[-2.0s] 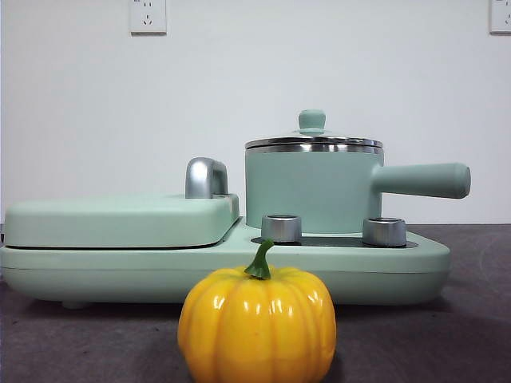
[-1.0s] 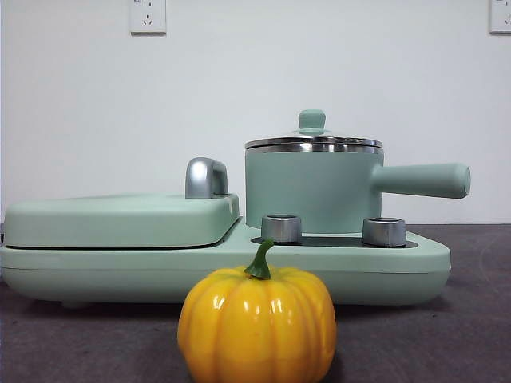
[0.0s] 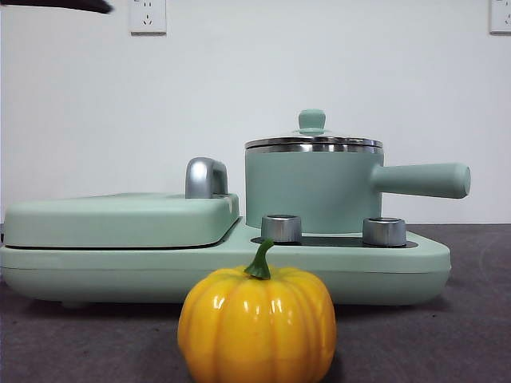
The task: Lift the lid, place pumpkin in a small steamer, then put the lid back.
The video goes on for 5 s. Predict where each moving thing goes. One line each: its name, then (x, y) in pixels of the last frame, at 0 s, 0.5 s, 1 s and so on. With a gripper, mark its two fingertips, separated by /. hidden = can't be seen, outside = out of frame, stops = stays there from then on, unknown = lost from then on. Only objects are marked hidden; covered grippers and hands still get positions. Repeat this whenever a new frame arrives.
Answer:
glass lid with green knob: (313, 136) (313, 136) (313, 136) (313, 136) (313, 132) (312, 122) (243, 49) (162, 39) (132, 45) (124, 46) (124, 46)
left gripper: (112, 10)/(164, 0) (205, 48)/(261, 16) (265, 97)/(322, 67) (290, 127)/(337, 112) (303, 125)/(331, 121) (302, 111)/(328, 106) (237, 27)/(265, 24) (160, 22)/(184, 19) (130, 27)/(153, 26) (121, 28)/(145, 27) (121, 28)/(146, 27)
right gripper: outside outside outside outside outside outside outside (317, 92)/(416, 163) (226, 191)/(345, 224) (181, 259)/(310, 266) (184, 336)/(318, 315)

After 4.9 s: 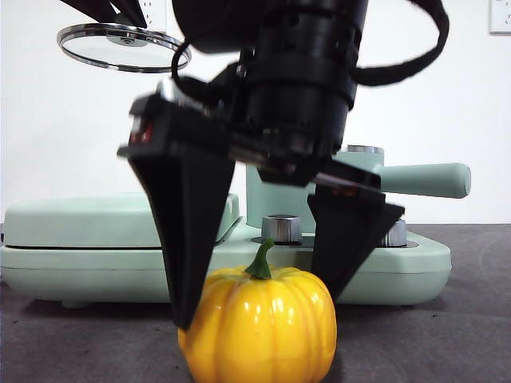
small orange pumpkin: (257, 326) (256, 326) (251, 229) (261, 89) (311, 128) (308, 167) hidden hidden hidden (303, 176) hidden
right gripper: (183, 329)/(318, 311) (190, 365)/(319, 331) (196, 260)/(309, 241) (221, 100)/(300, 121) (281, 141)/(341, 147) (283, 181)/(339, 185) (283, 194)/(339, 195) (283, 199)/(339, 199) (282, 199)/(339, 199) (278, 191)/(336, 192) (274, 159)/(334, 161)

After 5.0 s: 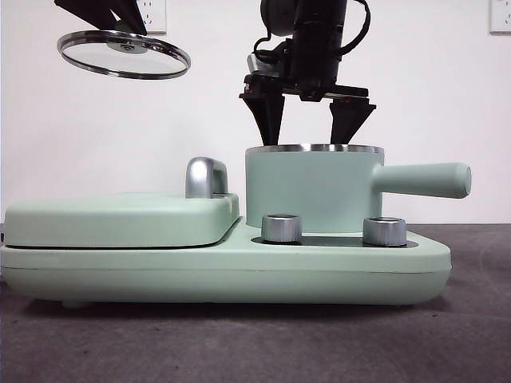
glass lid with green knob: (125, 53) (143, 51) (203, 55) (270, 74) (310, 98) (314, 128) (314, 135) stops
left gripper: (122, 35)/(147, 35) (140, 32)/(163, 31) (198, 35)/(222, 33) (262, 56)/(288, 51) (301, 84)/(327, 79) (306, 118)/(332, 114) (306, 127)/(331, 123) (309, 127)/(333, 124) (308, 107)/(344, 94) outside outside
right gripper: (274, 164)/(334, 164) (283, 79)/(345, 88) outside outside outside outside outside outside outside outside outside

